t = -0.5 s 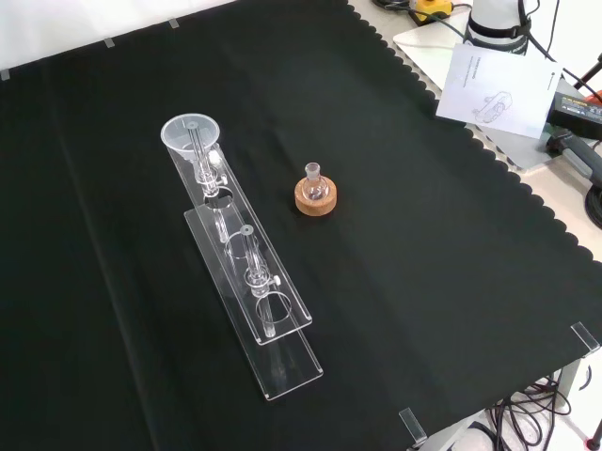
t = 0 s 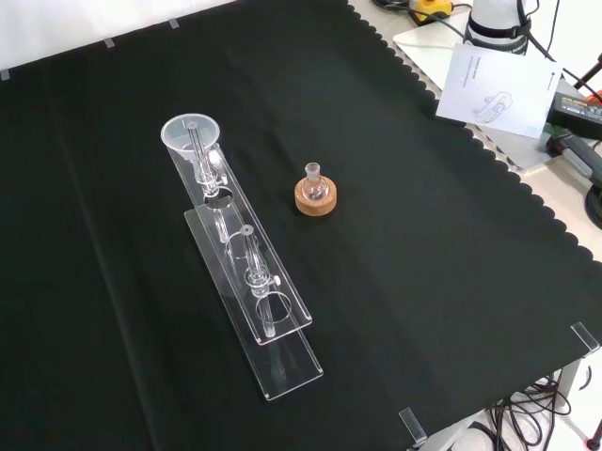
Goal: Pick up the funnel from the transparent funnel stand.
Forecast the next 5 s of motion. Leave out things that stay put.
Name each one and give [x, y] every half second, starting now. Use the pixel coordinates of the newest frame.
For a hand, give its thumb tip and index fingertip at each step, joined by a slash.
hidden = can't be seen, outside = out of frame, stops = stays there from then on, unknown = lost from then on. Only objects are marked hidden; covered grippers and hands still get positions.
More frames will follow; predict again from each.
translucent plastic funnel: [192, 140] [192, 140] [192, 140] [192, 140] [192, 140] [192, 140] [192, 140] [192, 140] [192, 140] [192, 140] [197, 123]
white five-fingered robot hand: outside outside outside outside outside outside [238, 129]/[149, 123] [237, 140]/[147, 135] [229, 147]/[140, 142] [229, 150]/[139, 148] [233, 135]/[146, 130]

